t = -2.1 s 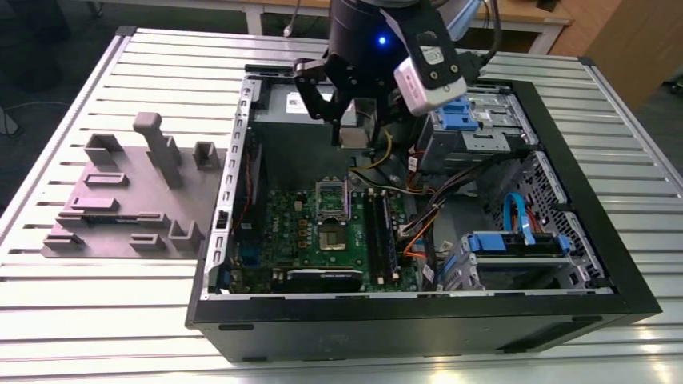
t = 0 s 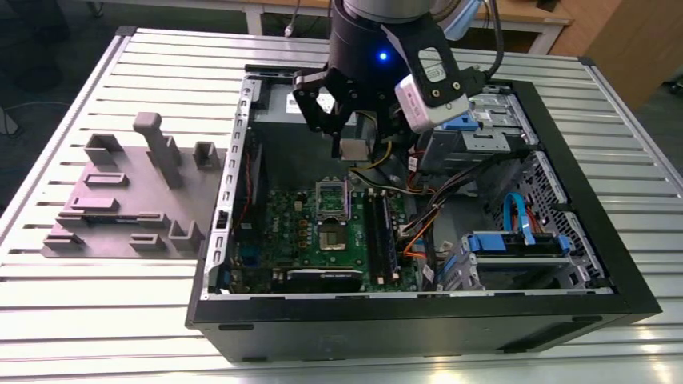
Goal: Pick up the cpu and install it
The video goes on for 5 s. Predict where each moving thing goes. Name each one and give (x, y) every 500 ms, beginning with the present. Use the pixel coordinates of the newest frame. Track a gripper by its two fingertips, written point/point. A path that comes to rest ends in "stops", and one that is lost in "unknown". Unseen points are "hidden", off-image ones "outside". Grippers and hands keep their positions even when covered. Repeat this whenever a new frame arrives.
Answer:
silver square CPU chip: (353, 149) (354, 154) (355, 158) (356, 162) (356, 167) (354, 172) (352, 177) (350, 183) (348, 189) (347, 195) (346, 202)
gripper: (372, 156)/(340, 155) (374, 160)/(342, 159) (375, 167)/(344, 167) (375, 172)/(344, 171) (374, 174)/(344, 173) (374, 178)/(343, 177) (372, 182)/(342, 182) (368, 188)/(338, 188) (367, 194)/(338, 193) (366, 201)/(337, 200) (364, 207)/(335, 207)

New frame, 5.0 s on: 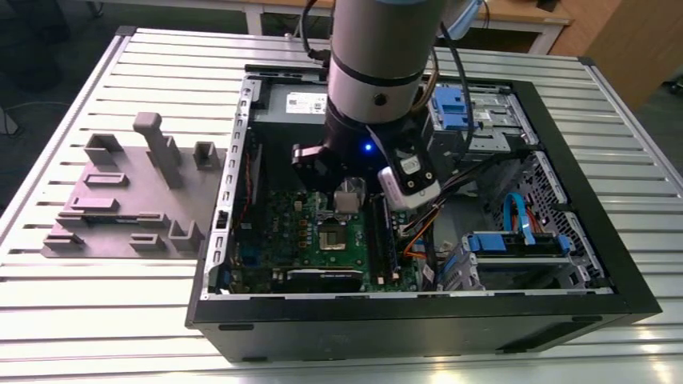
silver square CPU chip: (346, 202) (343, 207) (341, 212) (339, 215) (338, 217) (338, 222) (337, 227) (337, 230) stops
gripper: (364, 207)/(335, 207) (362, 212)/(333, 212) (359, 216)/(330, 217) (357, 220)/(329, 220) (357, 222)/(329, 222) (357, 226)/(329, 226) (356, 232)/(329, 232) (356, 235)/(329, 235) (352, 237)/(326, 238) stops

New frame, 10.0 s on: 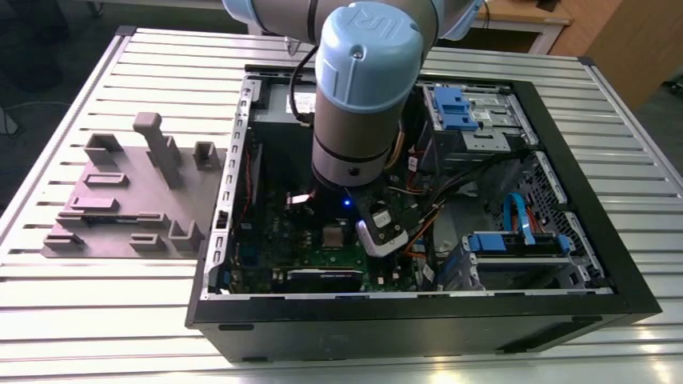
gripper: (352, 240)/(324, 240) (350, 240)/(325, 240) (350, 240)/(325, 240) (353, 240)/(323, 240) (353, 237)/(323, 238) (346, 236)/(330, 237) (339, 236)/(336, 236) stops

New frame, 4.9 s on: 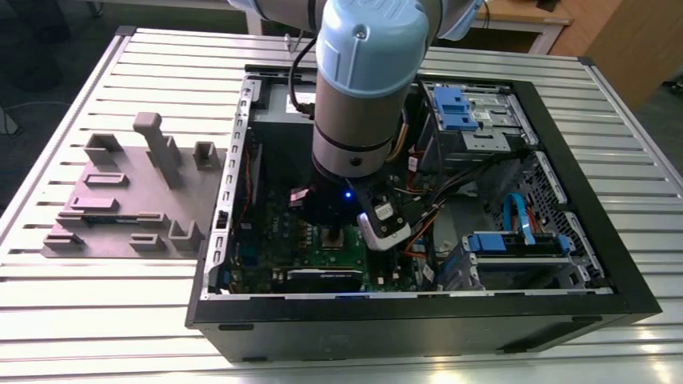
gripper: (338, 236)/(338, 236) (337, 231)/(337, 231) (338, 224)/(337, 224) (337, 221)/(337, 221) (337, 222)/(337, 222) (337, 221)/(337, 221) (340, 218)/(340, 218) (349, 219)/(349, 219) (359, 218)/(359, 218) (361, 213)/(361, 213) (360, 212)/(360, 212)

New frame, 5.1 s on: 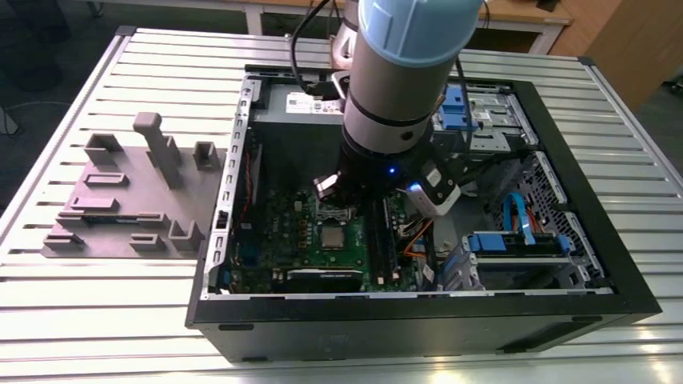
gripper: (360, 212)/(360, 212) (359, 213)/(359, 213) (358, 213)/(358, 213) (361, 210)/(361, 210) (362, 204)/(362, 204) (361, 204)/(361, 204) (360, 205)/(360, 205) (359, 197)/(359, 197) stops

